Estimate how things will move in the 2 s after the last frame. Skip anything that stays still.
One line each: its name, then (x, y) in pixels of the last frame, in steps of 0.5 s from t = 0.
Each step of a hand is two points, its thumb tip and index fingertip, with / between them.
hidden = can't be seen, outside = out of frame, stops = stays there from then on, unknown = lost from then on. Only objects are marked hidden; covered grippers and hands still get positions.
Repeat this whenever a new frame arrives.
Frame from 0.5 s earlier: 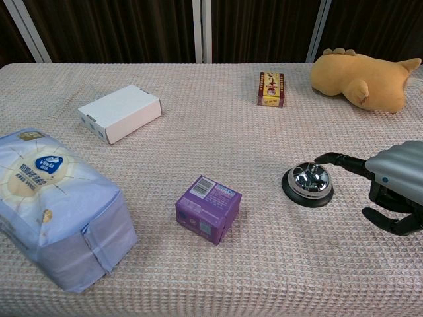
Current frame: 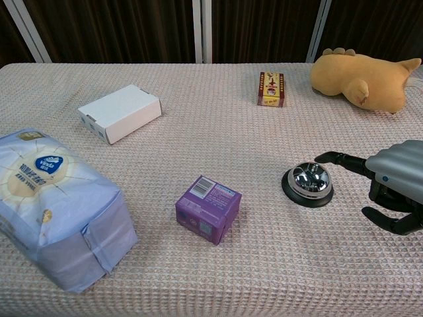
right robot hand: (364, 210)/(316, 160) (364, 213)/(316, 164) (362, 203)/(315, 151) (361, 200)/(315, 146) (366, 211)/(318, 162)

